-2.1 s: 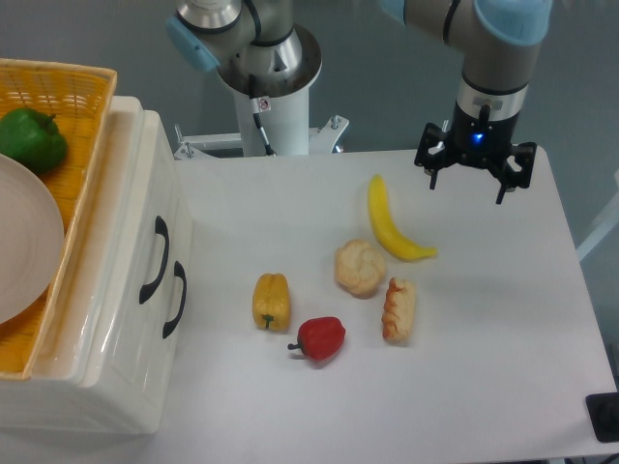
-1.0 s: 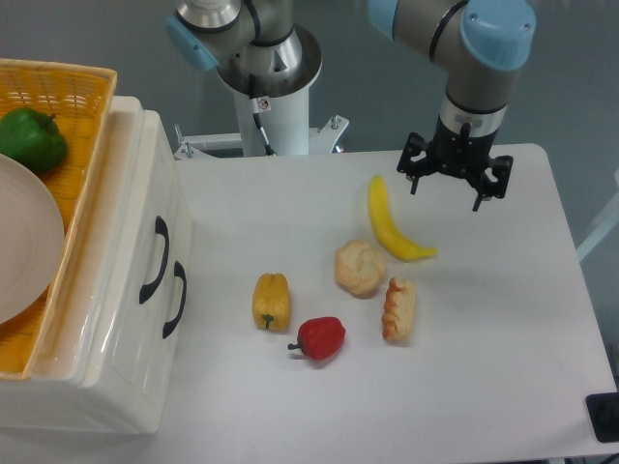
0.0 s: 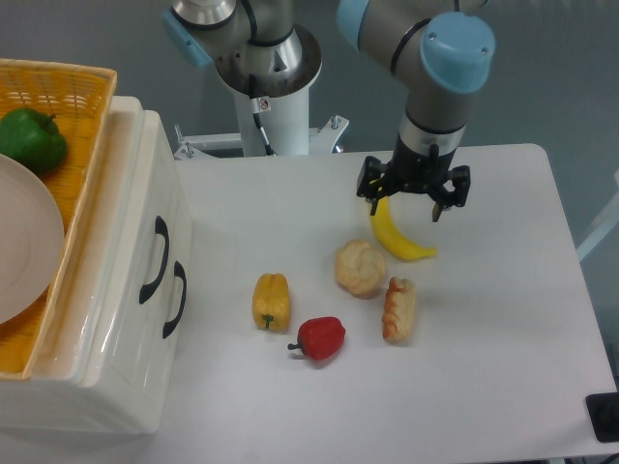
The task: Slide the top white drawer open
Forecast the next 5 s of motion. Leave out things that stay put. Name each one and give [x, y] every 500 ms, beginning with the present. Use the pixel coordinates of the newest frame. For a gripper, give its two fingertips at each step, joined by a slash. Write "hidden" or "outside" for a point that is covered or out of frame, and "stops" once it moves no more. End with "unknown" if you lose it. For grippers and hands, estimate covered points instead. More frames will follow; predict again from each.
gripper: [432, 217]/[375, 210] [386, 237]/[329, 238] [340, 247]/[281, 248] [301, 259]/[242, 256] [273, 266]/[212, 262] [254, 270]/[194, 267] [241, 271]/[182, 268] [246, 268]/[187, 265] [235, 266]/[176, 262] [229, 266]/[169, 260] [226, 260]/[166, 250]

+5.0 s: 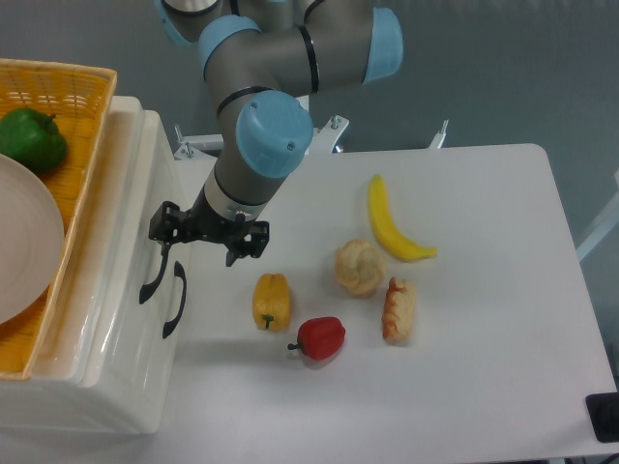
gripper: [226, 260]/[166, 250] [226, 265]/[167, 254] [227, 269]/[167, 258] [224, 269]/[164, 258] [223, 269]/[164, 259] [221, 270]/[161, 259] [220, 271]/[161, 260] [223, 270]/[164, 260] [224, 270]/[164, 259] [231, 269]/[171, 258] [236, 271]/[177, 259]

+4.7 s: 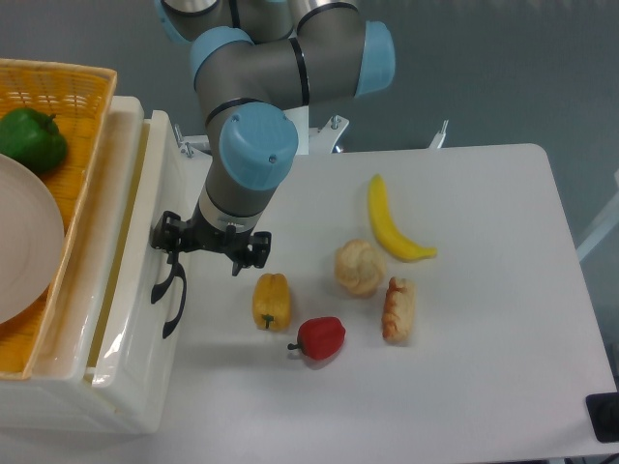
white drawer with black handle: [133, 258] [135, 258] [139, 258] [144, 259] [150, 259] [154, 259] [159, 259] [163, 259] [168, 260] [172, 260] [174, 261]
gripper: [232, 270]/[173, 259] [237, 271]/[177, 260] [244, 270]/[185, 259] [259, 269]/[199, 259] [273, 268]/[213, 258] [280, 269]/[221, 259] [293, 269]/[234, 260] [298, 270]/[238, 260] [310, 269]/[251, 260] [319, 270]/[260, 262] [322, 271]/[264, 263]

